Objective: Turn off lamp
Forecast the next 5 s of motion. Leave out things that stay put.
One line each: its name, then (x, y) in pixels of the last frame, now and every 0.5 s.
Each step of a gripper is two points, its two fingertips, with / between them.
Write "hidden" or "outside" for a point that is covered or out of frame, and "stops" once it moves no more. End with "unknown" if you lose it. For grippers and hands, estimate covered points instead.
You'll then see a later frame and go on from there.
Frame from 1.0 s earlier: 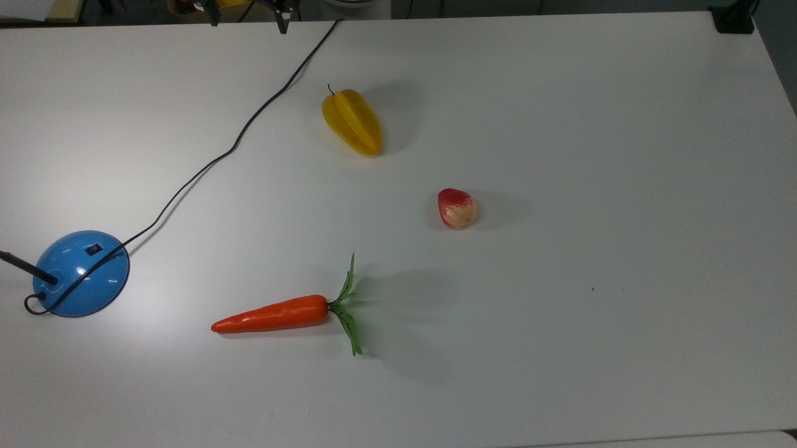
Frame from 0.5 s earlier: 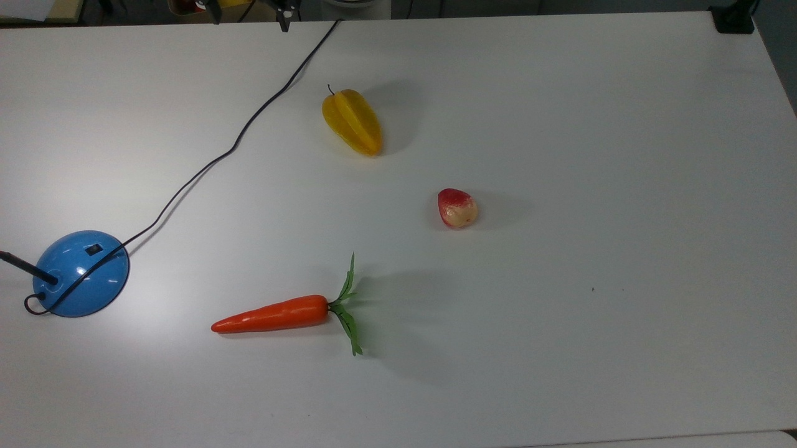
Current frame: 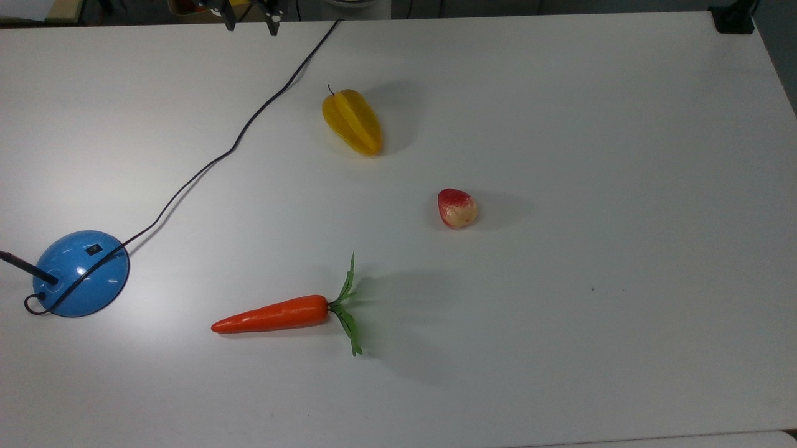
gripper: (230, 25)/(272, 29) (213, 34)/(214, 34) (142, 95)/(142, 95) (113, 170)/(113, 170) (112, 209)/(113, 209) (108, 229)/(108, 229) (107, 240)/(107, 240) (92, 238)/(93, 238) (92, 247)/(92, 248) stops

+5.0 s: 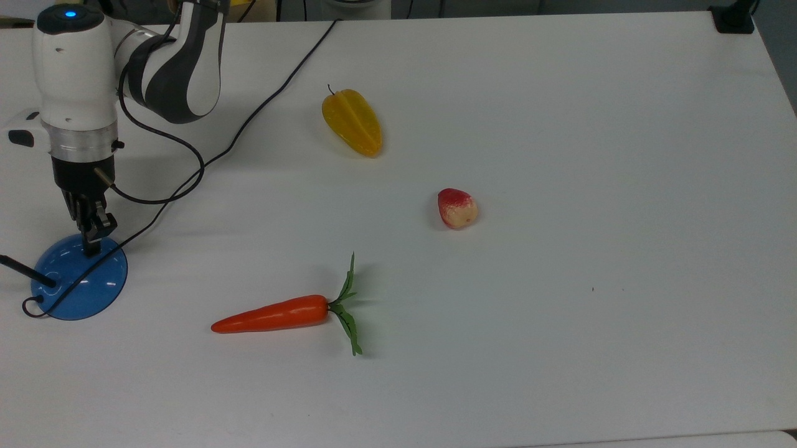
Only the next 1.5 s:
gripper: (92, 250)/(92, 251) (105, 229)/(105, 229) (168, 182)/(168, 182) (216, 102)/(218, 102)

